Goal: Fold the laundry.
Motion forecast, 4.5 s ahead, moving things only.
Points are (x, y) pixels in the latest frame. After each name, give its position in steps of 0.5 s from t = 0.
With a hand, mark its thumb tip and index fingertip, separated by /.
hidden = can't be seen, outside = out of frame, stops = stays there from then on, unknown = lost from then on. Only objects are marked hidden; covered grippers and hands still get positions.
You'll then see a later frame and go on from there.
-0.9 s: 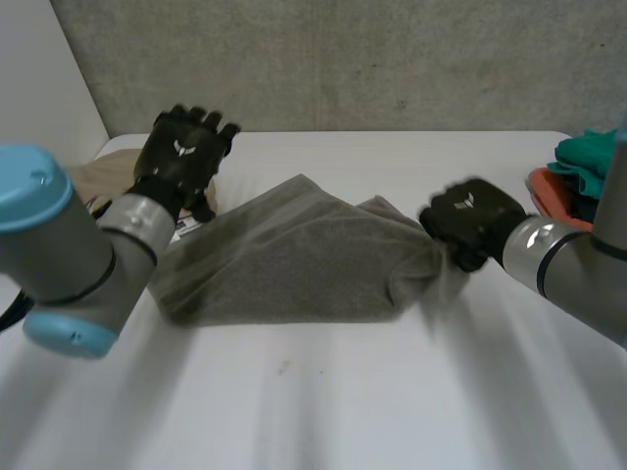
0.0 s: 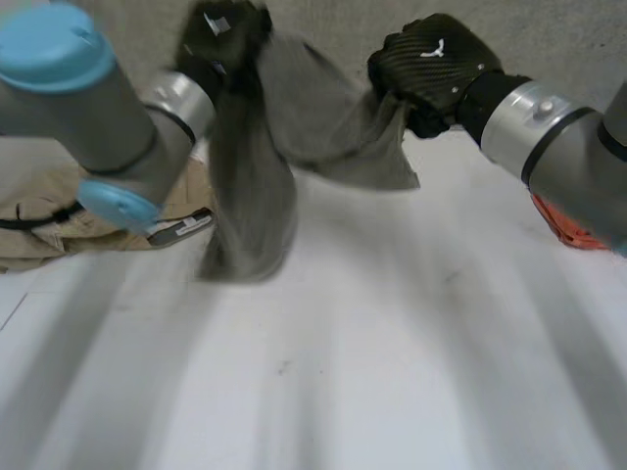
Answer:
gray towel: (289, 155) (284, 258) (284, 257) (289, 253) (285, 247) (307, 226) (325, 121) (317, 221) (321, 227) (325, 250)
left robot hand: (247, 83)/(265, 37) (257, 258)/(264, 221) (194, 219)/(216, 147) (201, 238)/(237, 172) (215, 259)/(260, 199) (210, 210)/(229, 182) (137, 78)/(147, 63) (165, 271)/(176, 250) (169, 269)/(182, 245) (147, 305)/(165, 282)
right robot hand: (411, 119)/(380, 92) (379, 260)/(346, 238) (444, 263)/(422, 176) (426, 240)/(413, 189) (381, 171)/(368, 152) (426, 116)/(409, 103) (479, 71)/(470, 51) (473, 273)/(456, 246) (480, 284)/(464, 261) (507, 316)/(481, 296)

